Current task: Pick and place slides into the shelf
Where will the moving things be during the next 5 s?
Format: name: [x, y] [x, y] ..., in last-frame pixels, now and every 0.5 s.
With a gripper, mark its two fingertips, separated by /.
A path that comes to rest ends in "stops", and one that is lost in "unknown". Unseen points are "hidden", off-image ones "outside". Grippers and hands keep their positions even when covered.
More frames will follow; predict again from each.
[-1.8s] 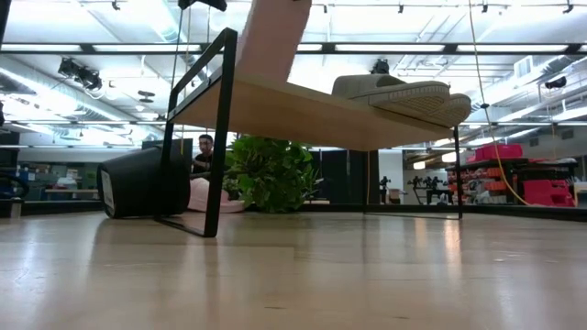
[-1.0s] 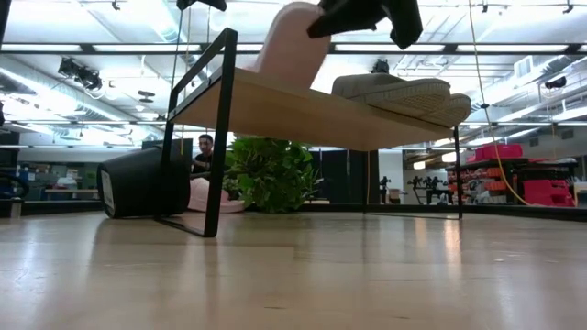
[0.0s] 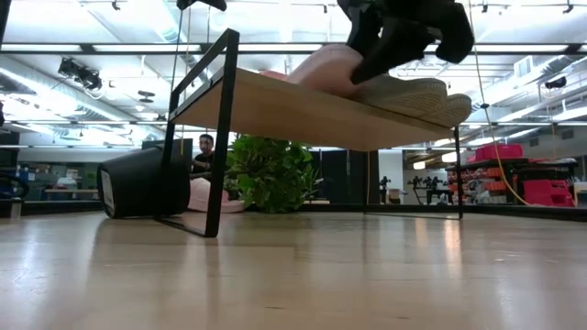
robot's left gripper: [224, 8]/[225, 7] [224, 9]/[225, 7] [220, 12]/[221, 10] [207, 51]/[208, 50] [202, 115]/[203, 114] [196, 145]/[198, 143] [181, 150]/[186, 147] [187, 165]/[196, 158] [193, 176]/[204, 168] [204, 176]/[215, 169] [203, 187]/[211, 182]
robot's right gripper: [357, 83]/[342, 74] [370, 90]/[346, 79] [362, 48]/[341, 39] [340, 11]/[335, 9] [332, 32]/[338, 35] [319, 19]/[327, 24] stops

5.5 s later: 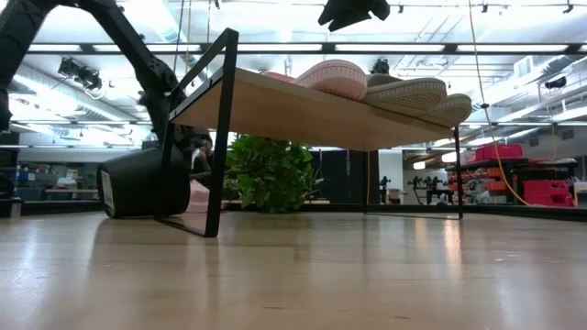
pink slide: [188, 196] [187, 118] [217, 63] [248, 21] [261, 4] [264, 4] [262, 3] [269, 3] [281, 6] stops
robot's left gripper: [189, 180]/[189, 180] [194, 111]/[195, 111] [231, 36]/[232, 36] outside outside outside outside outside outside outside outside
robot's right gripper: [321, 24]/[330, 30] [311, 11]/[321, 19] [308, 5]/[318, 13] outside/[337, 1] outside outside outside outside outside outside/[330, 8] outside/[312, 7]

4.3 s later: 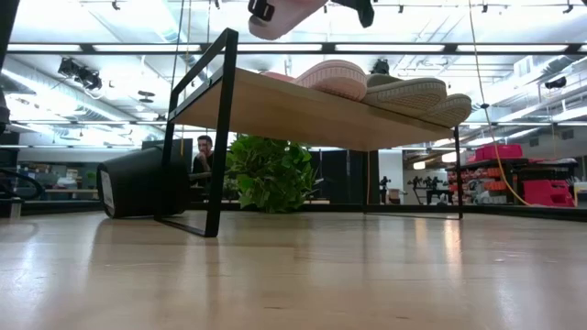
pink slide: [288, 7] [285, 8] [282, 8] [277, 7] [280, 6] [284, 6] [285, 6] [286, 5] [286, 4] [308, 9] [305, 11]
robot's right gripper: outside outside/[320, 13] outside outside outside outside outside outside outside outside outside

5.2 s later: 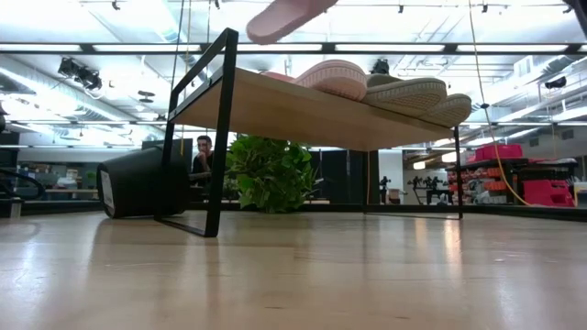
pink slide: [316, 82] [316, 82] [316, 82] [316, 82] [316, 82] [316, 82] [316, 82] [311, 81] [295, 77] stops
pink slide: [293, 11] [254, 1] [240, 5] [245, 13] [245, 8] [235, 6] [238, 20] [233, 21] [217, 24] [221, 23] [228, 20]
wooden shelf with black frame: [307, 126] [307, 126] [307, 126] [307, 126] [307, 126] [307, 126] [307, 126] [303, 124] [287, 119] stops
beige slide: [389, 94] [389, 94] [389, 94] [389, 94] [389, 94] [389, 94] [389, 94] [387, 94] [377, 91] stops
robot's left gripper: outside outside outside outside outside outside outside outside [255, 1]/outside outside outside

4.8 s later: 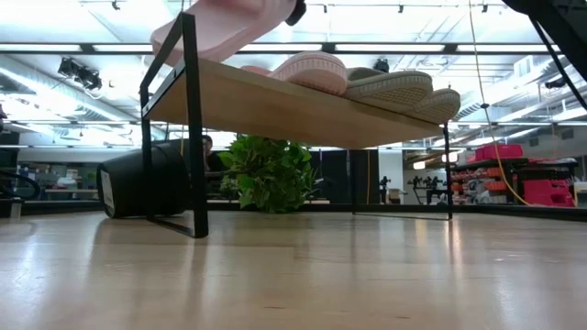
pink slide: [223, 22] [235, 17] [247, 12] [260, 7] [267, 5] [269, 3] [258, 5] [224, 24] [219, 36] [220, 44] [219, 48]
robot's left gripper: outside [256, 2]/outside outside outside outside outside outside [178, 5]/[179, 1] [180, 31]/[181, 26] [180, 44]/[180, 39] [176, 61]/[177, 57]

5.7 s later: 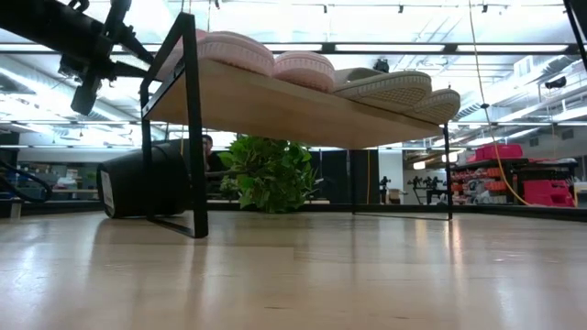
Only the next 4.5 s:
robot's left gripper: [170, 78]/[172, 74] [171, 87]/[173, 83] [174, 102]/[177, 96] [171, 108]/[178, 92] [172, 105]/[186, 75] [165, 112]/[183, 83] [154, 86]/[167, 59] outside outside outside
robot's right gripper: outside outside outside outside outside outside outside outside outside [460, 8]/[460, 8]

